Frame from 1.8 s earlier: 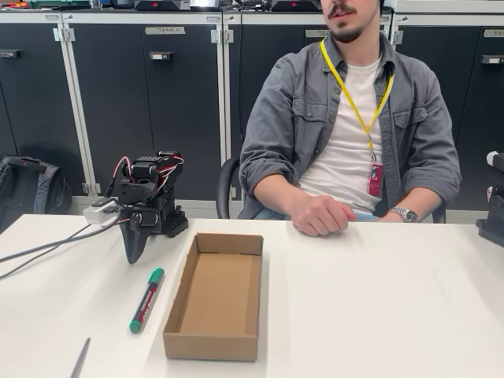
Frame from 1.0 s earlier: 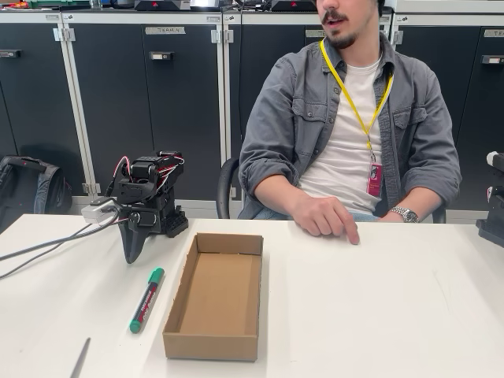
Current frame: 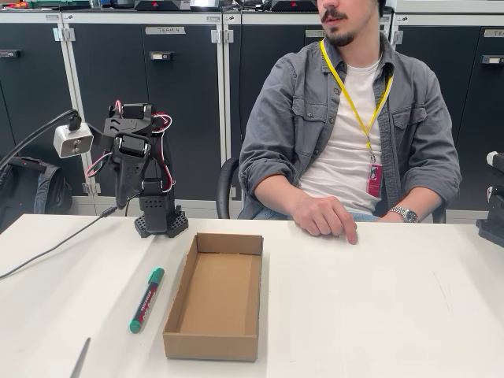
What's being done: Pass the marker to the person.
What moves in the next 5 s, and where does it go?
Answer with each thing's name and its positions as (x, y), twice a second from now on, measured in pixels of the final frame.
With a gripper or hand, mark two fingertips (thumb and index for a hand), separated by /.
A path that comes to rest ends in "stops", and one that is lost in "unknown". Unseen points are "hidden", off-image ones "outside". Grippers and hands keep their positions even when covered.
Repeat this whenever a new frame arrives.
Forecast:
green-capped marker: (146, 300) (146, 300) (146, 300) (146, 300) (146, 300) (146, 300) (146, 300) (146, 300) (144, 299) (140, 298) (137, 297)
gripper: (123, 208)/(123, 208) (168, 213)/(168, 213) (162, 219)/(163, 219) (151, 236)/(167, 237) (150, 251)/(169, 253) (142, 269)/(160, 274) (137, 285)/(157, 291) (134, 299)/(155, 305) (127, 303)/(147, 309) (126, 307)/(139, 312) (126, 307)/(131, 310)

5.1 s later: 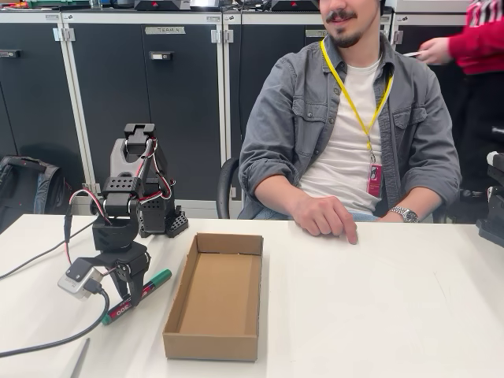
green-capped marker: (136, 297) (146, 284) (145, 251) (142, 224) (170, 183) (246, 118) (280, 122) (316, 131) (340, 132) (336, 141) (332, 149)
hand on the left: (346, 223)/(354, 243) (366, 136)/(373, 151) (303, 128)/(371, 138) (276, 127)/(369, 135) (275, 133)/(367, 141) (279, 138)/(371, 145) (279, 144)/(373, 149) (279, 152)/(373, 154) (283, 165)/(376, 154) (285, 170)/(376, 154) (286, 175)/(376, 154)
red-sleeved hand: (419, 50)/(417, 57) (230, 64)/(229, 72) (70, 53)/(72, 61) outside outside outside outside outside outside outside outside
gripper: (126, 307)/(131, 310) (135, 294)/(140, 296) (136, 261)/(141, 263) (133, 233)/(138, 234) (163, 187)/(169, 181) (256, 118)/(260, 109) (279, 107)/(277, 98) (319, 132)/(319, 125) (343, 136)/(346, 131) (335, 151)/(339, 146) (335, 149)/(338, 143)

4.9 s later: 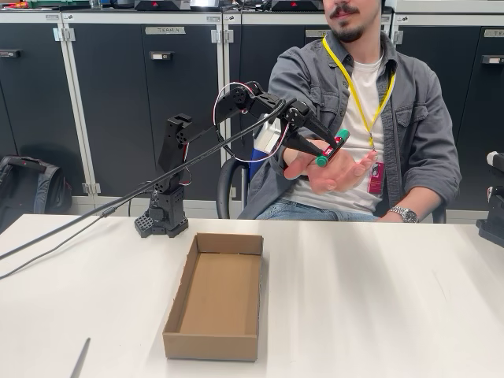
green-capped marker: (333, 148) (330, 152) (342, 170) (344, 171) (345, 171) (347, 176) (338, 198) (312, 226) (309, 231) stops
hand on the left: (286, 175)/(376, 154) (286, 176)/(376, 155) (290, 176)/(373, 157) (292, 176)/(375, 158) (293, 177)/(376, 159) (310, 181)/(377, 171) (359, 201)/(364, 223) (331, 225)/(343, 245) (328, 228)/(340, 247) stops
gripper: (335, 149)/(338, 143) (332, 154)/(338, 145) (330, 157)/(345, 136) (330, 157)/(345, 136) (328, 159)/(344, 138) (328, 158)/(344, 138) (328, 159)/(344, 138) (328, 159)/(344, 138) (328, 159)/(344, 138) (328, 159)/(344, 138) (325, 152)/(341, 130)

